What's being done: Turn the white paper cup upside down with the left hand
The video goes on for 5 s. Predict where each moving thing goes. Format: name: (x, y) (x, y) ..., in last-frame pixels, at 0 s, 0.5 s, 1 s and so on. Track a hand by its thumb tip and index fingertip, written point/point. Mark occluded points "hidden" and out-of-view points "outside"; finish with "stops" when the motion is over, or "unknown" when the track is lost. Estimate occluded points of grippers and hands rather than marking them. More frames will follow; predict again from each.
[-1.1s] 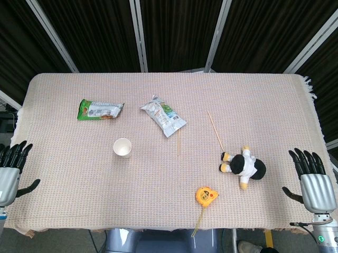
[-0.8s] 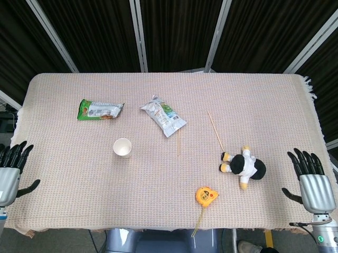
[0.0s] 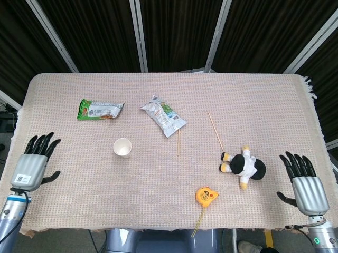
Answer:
white paper cup: (123, 148) (123, 148) (123, 148) (123, 149) (126, 155) (127, 161) (119, 159) (119, 160) (125, 163) (140, 162) (133, 167)
left robot hand: (59, 172)/(60, 140) (88, 160)/(94, 128) (117, 158)/(123, 132) (121, 158)/(124, 136) (125, 163)/(127, 144) (123, 168)/(124, 150) (112, 168)/(116, 142) (121, 169)/(126, 146) (128, 170)/(132, 151) (144, 168)/(143, 155) (134, 174)/(134, 157)
right robot hand: (277, 192)/(280, 155) (275, 195)/(277, 157) (278, 194)/(280, 157) (280, 194)/(283, 156) (280, 194)/(285, 155) (280, 194)/(285, 155) (280, 194)/(286, 155) (282, 193)/(288, 154) (282, 194)/(288, 155) (281, 194)/(286, 155) (280, 195)/(285, 156)

